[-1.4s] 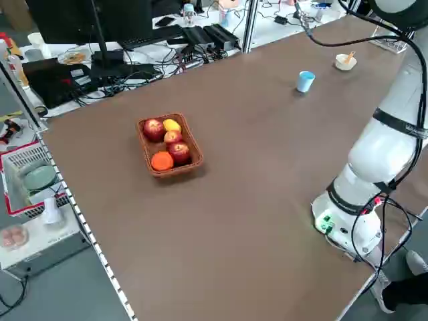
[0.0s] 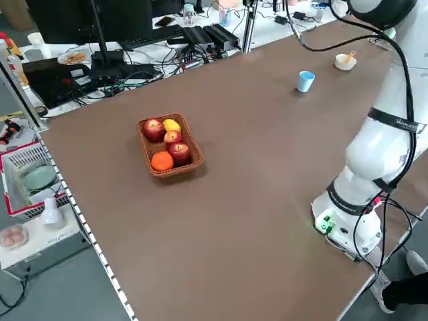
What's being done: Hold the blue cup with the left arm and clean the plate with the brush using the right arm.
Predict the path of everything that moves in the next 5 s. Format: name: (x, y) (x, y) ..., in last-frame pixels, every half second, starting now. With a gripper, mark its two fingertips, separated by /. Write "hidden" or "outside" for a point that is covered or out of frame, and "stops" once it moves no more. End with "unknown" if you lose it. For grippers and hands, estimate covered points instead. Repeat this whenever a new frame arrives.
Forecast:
left gripper: (251, 13)/(276, 12) (256, 26)/(277, 29) (261, 38)/(279, 45) (267, 50)/(283, 60) (275, 62)/(289, 72) (282, 73)/(296, 83) (289, 78)/(302, 88) (293, 77)/(307, 88) (296, 77)/(309, 87) stops
right gripper: outside outside outside outside outside (355, 36)/(368, 43) (353, 39)/(366, 47) (350, 44)/(363, 51) (349, 47)/(360, 53) (347, 50)/(358, 56) (348, 51)/(356, 56)

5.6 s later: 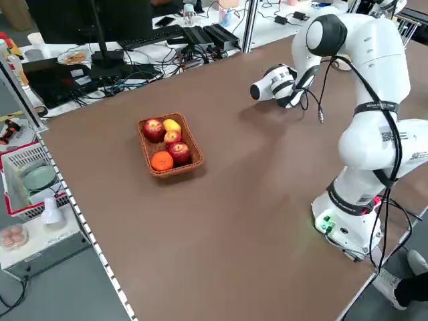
right gripper: (350, 52)/(354, 55) (348, 47)/(352, 50) (343, 37)/(347, 40) (336, 31)/(340, 34) (328, 29)/(332, 31) (324, 31)/(328, 34) (321, 33)/(325, 36) (318, 35)/(322, 38) (314, 40)/(318, 42) (312, 43)/(316, 46) (310, 45)/(314, 48)

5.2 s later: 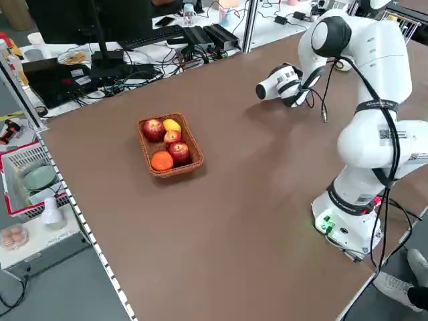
right gripper: (310, 46)/(314, 49) (309, 48)/(313, 50) (309, 49)/(313, 52) (309, 51)/(313, 54) (309, 49)/(313, 52) (309, 48)/(313, 51) (309, 49)/(313, 52) (309, 50)/(313, 53) (308, 51)/(312, 54) (311, 44)/(315, 47) (313, 37)/(317, 40)

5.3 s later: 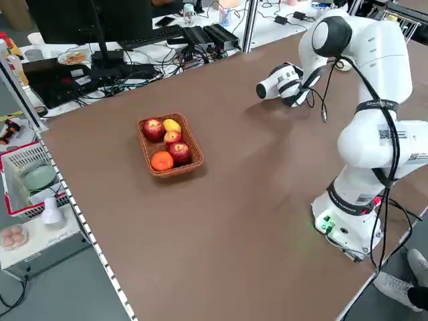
left gripper: (300, 78)/(312, 85) (300, 78)/(312, 85) (300, 78)/(312, 85) (299, 78)/(311, 85) (299, 78)/(311, 85) (299, 78)/(311, 85) (299, 78)/(311, 85) (298, 78)/(311, 85) (297, 77)/(310, 85) (295, 76)/(309, 86) (290, 74)/(306, 86)
right gripper: (314, 33)/(318, 36) (321, 29)/(325, 31) (329, 30)/(333, 32) (336, 31)/(340, 33) (343, 35)/(347, 38) (346, 41)/(350, 44) (348, 47)/(352, 49) (348, 50)/(352, 52) (348, 48)/(355, 52) (349, 44)/(358, 49) (351, 37)/(363, 43)

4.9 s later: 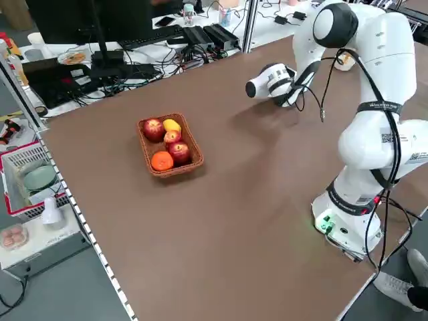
left gripper: (293, 75)/(308, 86) (278, 73)/(294, 83) (259, 70)/(279, 78) (245, 70)/(267, 72) (235, 58)/(261, 59) (229, 39)/(259, 42) (226, 30)/(254, 31) (224, 24)/(249, 22) (221, 18)/(244, 14) (218, 13)/(241, 9) (218, 13)/(241, 9)
right gripper: (349, 40)/(361, 47) (359, 22)/(371, 29) outside outside outside outside outside outside outside outside outside

